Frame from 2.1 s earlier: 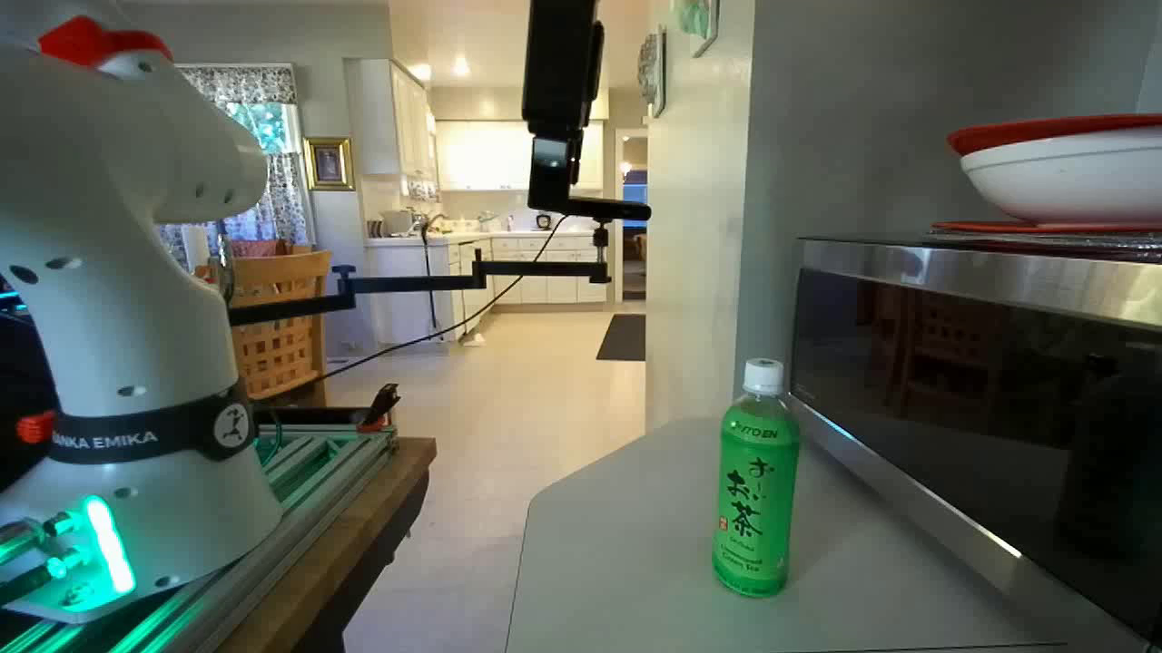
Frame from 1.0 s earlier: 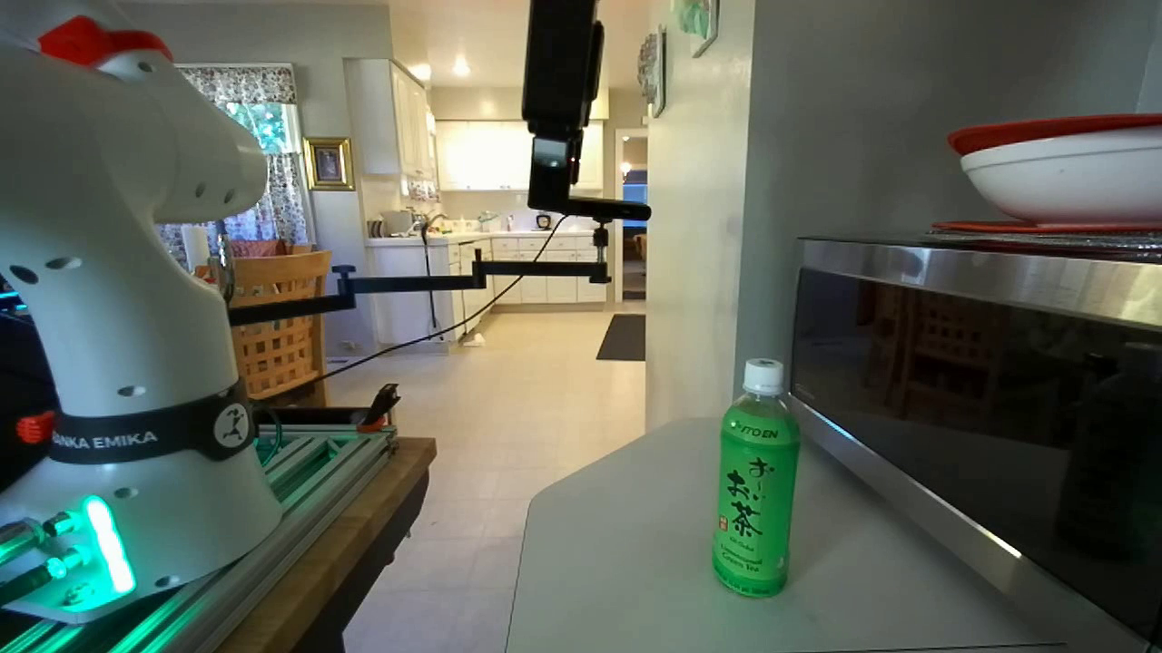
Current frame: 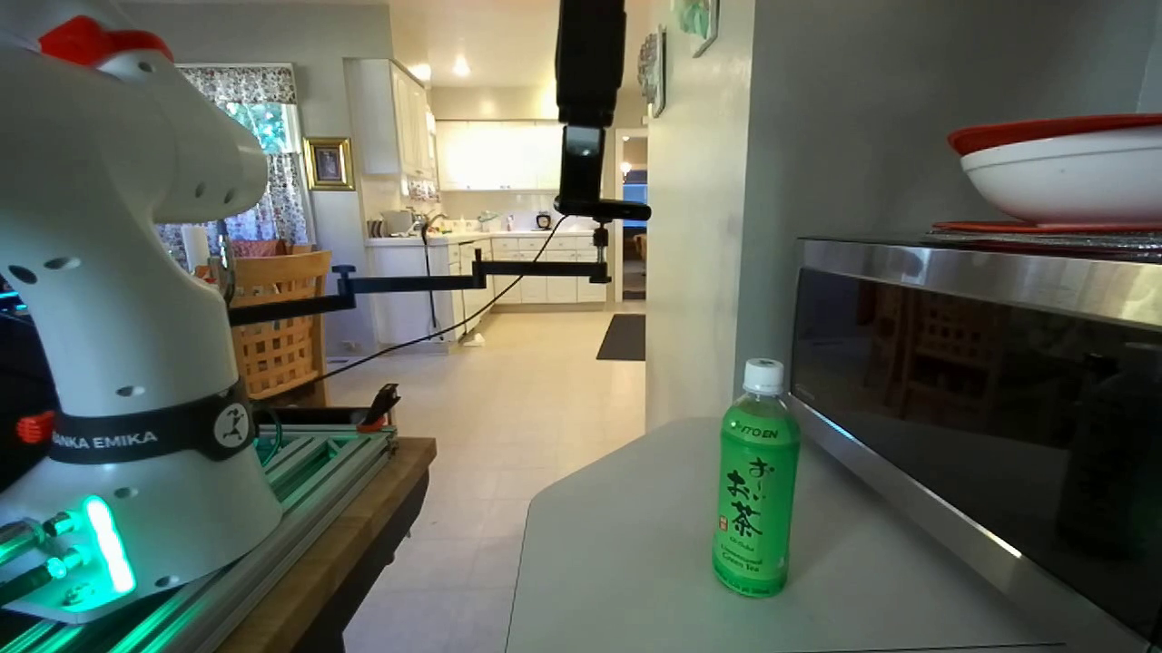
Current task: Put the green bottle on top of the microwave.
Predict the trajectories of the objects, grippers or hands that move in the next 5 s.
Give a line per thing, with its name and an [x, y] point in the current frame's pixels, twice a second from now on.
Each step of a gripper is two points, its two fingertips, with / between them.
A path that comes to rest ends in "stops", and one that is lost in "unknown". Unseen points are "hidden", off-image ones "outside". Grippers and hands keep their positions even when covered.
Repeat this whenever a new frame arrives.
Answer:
gripper: [580, 201]/[583, 181] [722, 182]/[689, 170] [739, 265]/[701, 240] [736, 315]/[696, 281] [738, 342]/[692, 305] [745, 359]/[703, 316] [747, 365]/[706, 321] [774, 375]/[727, 332] [792, 391]/[747, 355] [788, 390]/[772, 378] [788, 392]/[779, 386]

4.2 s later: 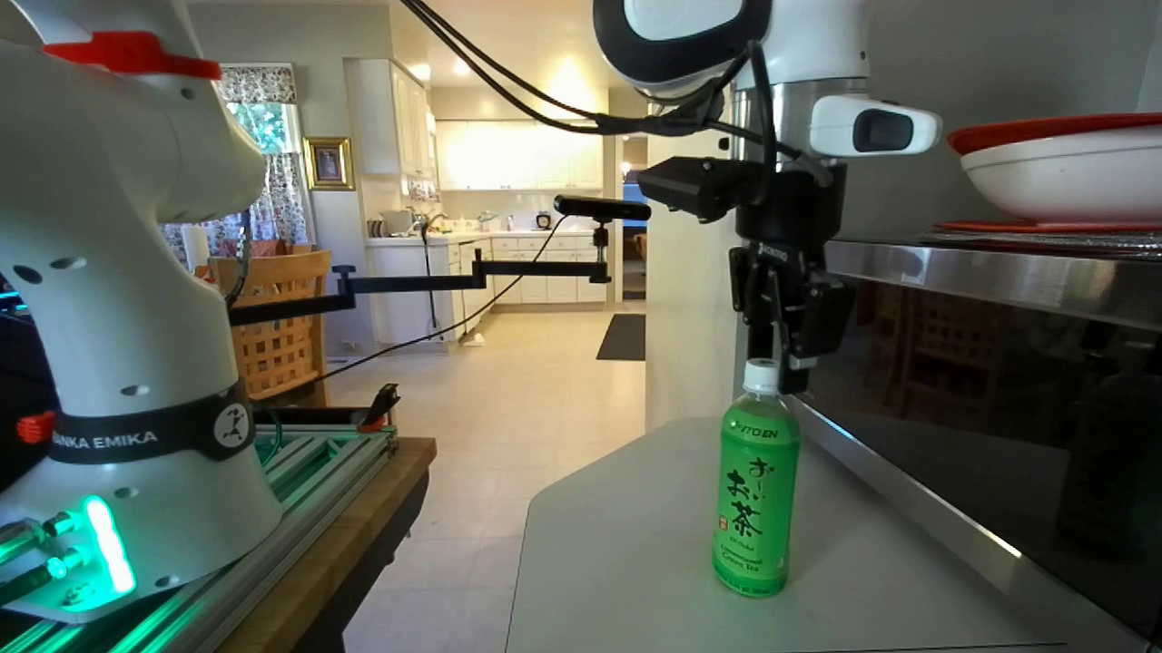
green tea bottle: [755, 486] [752, 485] [749, 484] [745, 482] [739, 480] [735, 479] [732, 467] [704, 377] [698, 187] [773, 116] [835, 79]
gripper: [793, 392]/[759, 365] [782, 387]/[779, 385] [800, 395]/[778, 380] [822, 398]/[763, 363] [803, 394]/[742, 359] [766, 398]/[721, 367] [752, 395]/[731, 380] [719, 303]/[696, 295] [685, 80]/[659, 90] [761, 17]/[731, 31] outside

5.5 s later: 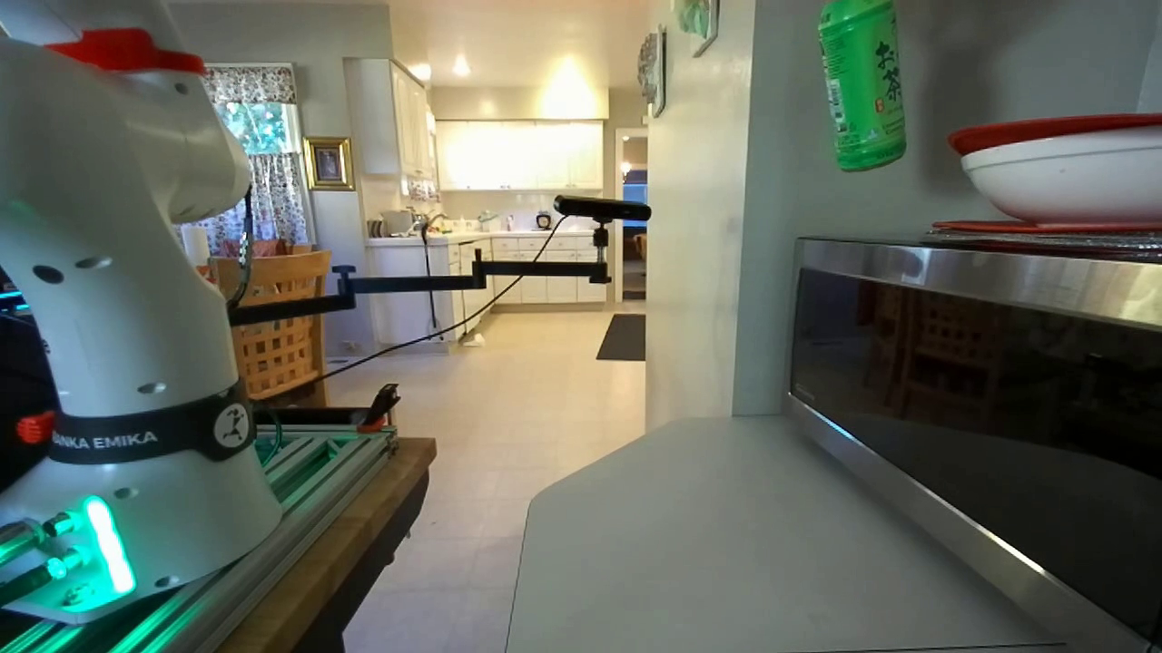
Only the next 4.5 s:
green tea bottle: [862, 71] [874, 110] [882, 124] [890, 137] [890, 141] [887, 143] stops
gripper: outside [892, 19]/[859, 28] [899, 42]/[867, 48] [910, 50]/[876, 59] [909, 58]/[876, 66] [921, 54]/[867, 67] [936, 32]/[852, 55] outside outside/[747, 5] [759, 196]/[700, 189]

